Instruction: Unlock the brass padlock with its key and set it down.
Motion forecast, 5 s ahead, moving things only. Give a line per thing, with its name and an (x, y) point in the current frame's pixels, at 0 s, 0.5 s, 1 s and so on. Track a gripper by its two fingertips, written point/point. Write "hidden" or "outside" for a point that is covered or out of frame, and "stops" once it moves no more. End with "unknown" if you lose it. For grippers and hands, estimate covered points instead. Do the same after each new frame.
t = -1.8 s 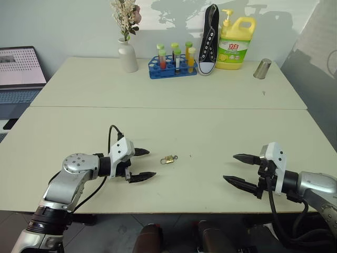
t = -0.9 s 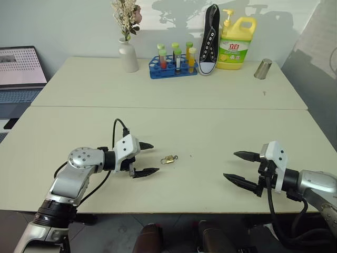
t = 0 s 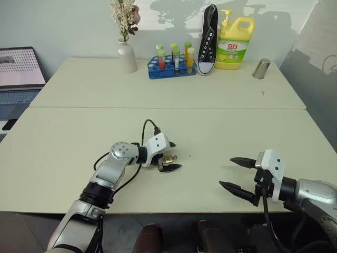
brass padlock: (167, 160) (167, 160) (167, 160) (171, 151) (174, 142) (174, 139) (175, 139) (174, 140) (174, 140) stops
small metal key: (175, 157) (175, 157) (175, 157) (179, 150) (183, 142) (183, 139) (184, 139) (183, 140) (182, 141) stops
left gripper: (176, 145)/(182, 166) (167, 146)/(173, 166) (169, 151)/(173, 166) (174, 144)/(175, 156) (179, 138)/(177, 146) (180, 134)/(177, 143) (180, 134)/(178, 143) (179, 136)/(177, 144) (179, 136)/(177, 145) stops
right gripper: (230, 159)/(219, 182) (229, 158)/(218, 180) (229, 159)/(217, 181) (226, 151)/(214, 172) (223, 143)/(211, 164) (203, 137)/(194, 155) (187, 134)/(180, 150) (182, 138)/(179, 145) (181, 140)/(180, 143) (180, 140)/(180, 142) (183, 141)/(182, 146)

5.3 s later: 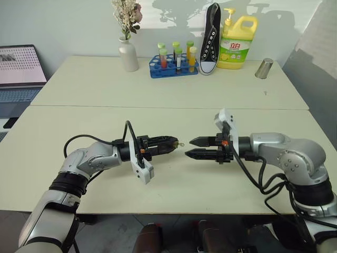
brass padlock: (173, 144) (173, 143) (173, 141) (172, 140) (177, 138) (184, 135) (184, 135) (183, 136) (182, 136) (182, 137) (183, 139)
left gripper: (177, 139)/(176, 147) (179, 138)/(176, 147) (178, 137)/(175, 146) (178, 136)/(175, 145) (172, 134)/(171, 144) (165, 131)/(166, 142) (166, 130)/(167, 135) (173, 133)/(173, 137) (180, 137)/(180, 140) (182, 136)/(181, 138) (177, 133)/(177, 136)
right gripper: (189, 142)/(185, 153) (183, 134)/(175, 149) (180, 135)/(173, 146) (176, 138)/(174, 141) (182, 136)/(179, 140) (188, 135)/(187, 138) (190, 134)/(188, 137) (189, 134)/(187, 138) (188, 134)/(186, 138) (188, 135)/(186, 139) (189, 139)/(186, 142)

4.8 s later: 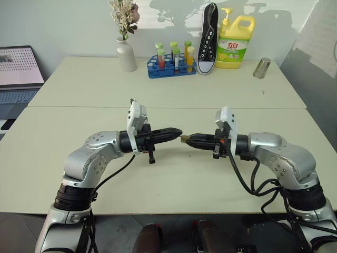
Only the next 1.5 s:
brass padlock: (182, 138) (184, 140) (188, 157) (188, 162)
left gripper: (182, 131)/(182, 133) (168, 135)/(170, 139) (167, 145)/(166, 166) (168, 149)/(165, 178)
right gripper: (187, 137)/(185, 141) (190, 141)/(188, 144) (192, 158)/(190, 161) (192, 163)/(190, 166)

